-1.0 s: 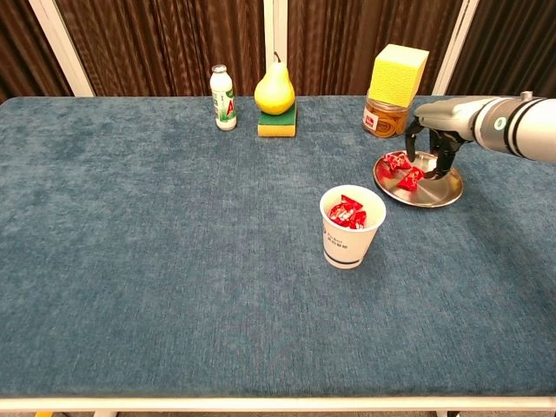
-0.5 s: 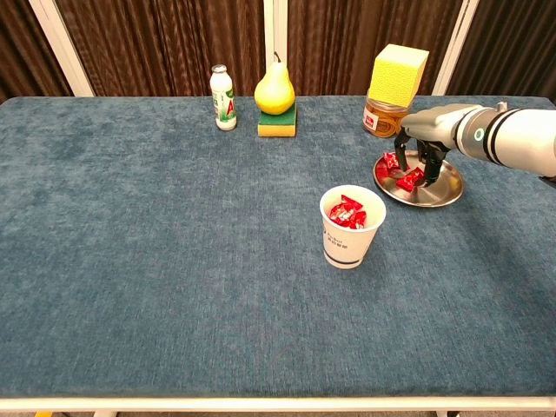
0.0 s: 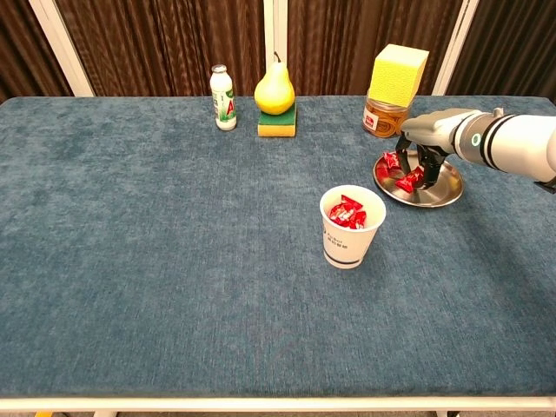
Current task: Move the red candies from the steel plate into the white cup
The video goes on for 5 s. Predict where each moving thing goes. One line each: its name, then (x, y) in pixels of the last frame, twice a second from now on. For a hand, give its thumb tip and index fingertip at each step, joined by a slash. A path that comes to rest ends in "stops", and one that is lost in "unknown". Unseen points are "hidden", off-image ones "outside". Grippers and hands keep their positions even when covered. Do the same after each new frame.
red wrapped candy: (410, 180) (396, 166) (363, 170) (346, 186) (342, 195) stops
red wrapped candy: (395, 161) (395, 161) (395, 161) hidden (395, 161) (395, 161) (395, 161) (396, 162) (397, 162) (390, 166) (374, 151)
white and black robot hand: (416, 185)/(407, 172) (406, 174)/(396, 161) (370, 179)/(358, 164) (356, 191)/(339, 177) (377, 168)/(358, 154) (417, 153)/(401, 135) (423, 163)/(408, 145) (412, 169)/(398, 154) (405, 171)/(397, 156) (400, 172)/(392, 158) (381, 157)/(371, 144)

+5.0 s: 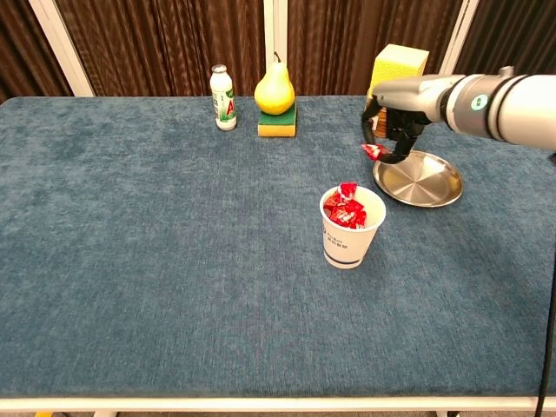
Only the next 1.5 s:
red wrapped candy: (374, 151) (357, 175) (348, 204) (342, 207)
white and black robot hand: (381, 157)/(371, 144) (367, 185)/(351, 166) (362, 208)/(344, 191) (381, 169)/(347, 149)

